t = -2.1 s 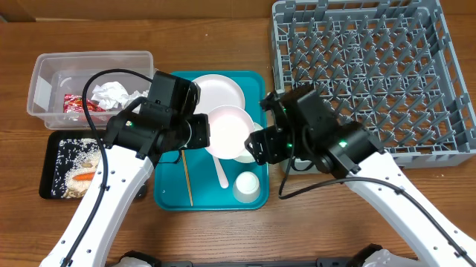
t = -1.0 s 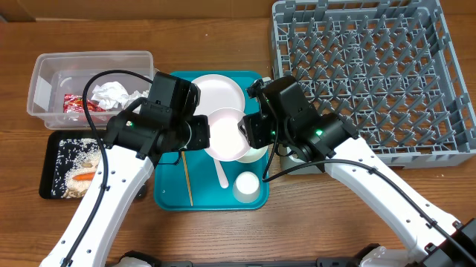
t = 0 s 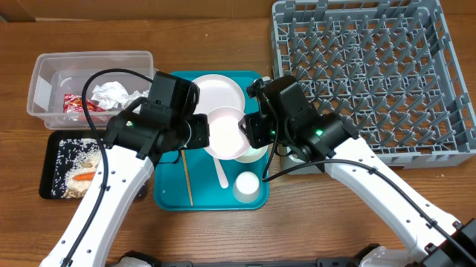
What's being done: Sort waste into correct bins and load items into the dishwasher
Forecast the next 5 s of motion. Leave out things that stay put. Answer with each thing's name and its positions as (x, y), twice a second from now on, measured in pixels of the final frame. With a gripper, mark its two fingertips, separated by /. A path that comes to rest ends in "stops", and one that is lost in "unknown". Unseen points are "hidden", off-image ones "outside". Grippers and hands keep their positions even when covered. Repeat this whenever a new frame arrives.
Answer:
pink bowl: (226, 133) (228, 133) (229, 132) (230, 130) (255, 91) (306, 15) (315, 3) (338, 16) (349, 6) (345, 15) (339, 21)
robot's left gripper: (202, 133)/(203, 133) (203, 133)/(204, 133) (200, 131)/(211, 130) (194, 117)/(218, 115) (158, 68)/(205, 65) (130, 68)/(180, 61) stops
robot's right gripper: (240, 127)/(251, 122) (248, 125)/(248, 125) (247, 126)/(247, 126) (249, 124)/(249, 124) (266, 83)/(266, 83) (345, 3)/(345, 3) (340, 2)/(341, 2) (353, 13)/(353, 13) (370, 1)/(370, 1) (350, 10)/(351, 10) (355, 11)/(355, 11)

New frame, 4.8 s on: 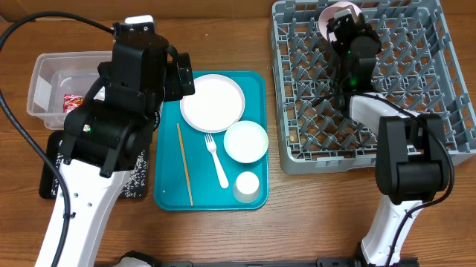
pink bowl: (341, 22) (336, 20) (331, 17) (329, 13) (323, 19) (318, 24) (314, 27) (310, 30) (306, 35) (302, 40) (301, 42)
robot's right gripper: (357, 16)/(358, 16) (348, 14)/(348, 14) (344, 12)/(345, 11) (342, 8)/(342, 8) (333, 18)/(333, 18) (337, 12)/(337, 12) (327, 21)/(328, 20) (321, 32)/(336, 17) (312, 33)/(328, 16) (321, 55)/(346, 35) (339, 21)/(339, 21)

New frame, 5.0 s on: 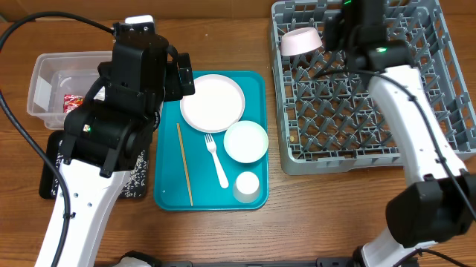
robot's left gripper: (128, 68)/(178, 61) (128, 68)/(178, 61) (128, 68)/(178, 61) (128, 68)/(178, 61) (128, 68)/(178, 61) (128, 68)/(178, 61) (128, 68)/(178, 61) (128, 68)/(178, 61) (155, 68)/(190, 63) (203, 122)/(219, 118) (221, 139)/(237, 137)
robot's right gripper: (339, 21)/(339, 21) (309, 18)/(309, 18) (296, 26)/(296, 26) (303, 35)/(303, 35) (303, 27)/(303, 27) (305, 45)/(305, 45) (312, 39)/(327, 39) (320, 81)/(349, 81) (321, 95)/(352, 95) stops

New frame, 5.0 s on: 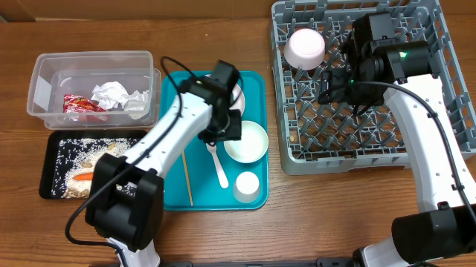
white bowl: (245, 142) (245, 142) (245, 142) (245, 142) (245, 142) (245, 142) (246, 136) (247, 129) (248, 124) (251, 122) (253, 119)
robot's left gripper: (221, 139)/(237, 137) (215, 145)/(232, 144) (217, 145)/(232, 144) (220, 143)/(232, 142) (222, 143)/(230, 142) (222, 145)/(227, 145) (223, 144)/(225, 144) (224, 136)/(224, 136) (227, 110)/(227, 110) (228, 111)/(228, 111) (231, 115)/(231, 115)
robot's right gripper: (320, 96)/(352, 96) (320, 97)/(353, 97) (320, 97)/(353, 97) (320, 97)/(353, 97) (320, 97)/(353, 97) (320, 97)/(353, 97) (320, 97)/(353, 97) (316, 98)/(350, 99) (303, 102)/(333, 103) (280, 112)/(300, 111) (264, 114)/(282, 109)

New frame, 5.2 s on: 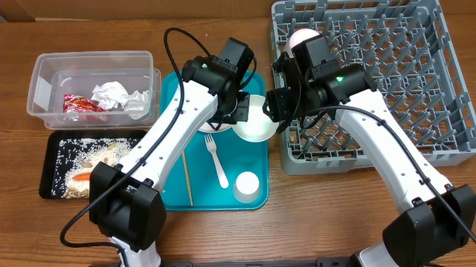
white bowl: (254, 118) (255, 115) (256, 113) (257, 112) (257, 112) (257, 112) (285, 80) (335, 32) (369, 27) (381, 39) (382, 44)
robot's left gripper: (232, 117)/(232, 117) (235, 111)/(235, 111) (234, 111)/(234, 111) (235, 112)/(235, 112) (235, 112)/(237, 112) (226, 90)/(250, 91) (173, 70)/(214, 67) stops
robot's right gripper: (264, 111)/(282, 107) (264, 115)/(282, 111) (271, 111)/(276, 111) (270, 111)/(277, 109) (276, 110)/(276, 110) (274, 110)/(275, 110) (311, 75)/(311, 75) (367, 27)/(367, 27) (400, 27)/(400, 27) (393, 32)/(393, 31) (393, 36)/(393, 36)

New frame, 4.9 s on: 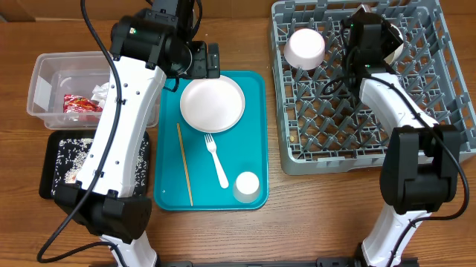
white bowl: (384, 43) (374, 46) (375, 47) (373, 51) (363, 56) (352, 74) hidden (351, 75) stops
robot's right gripper: (393, 35)/(393, 35) (381, 37)/(381, 37) (382, 39)/(382, 39) (376, 43)/(376, 42) (353, 55)/(358, 50) (333, 65)/(352, 49) (335, 51)/(362, 42) (377, 48)/(377, 48) (364, 68)/(364, 68) (356, 71)/(356, 71) (359, 71)/(359, 71)

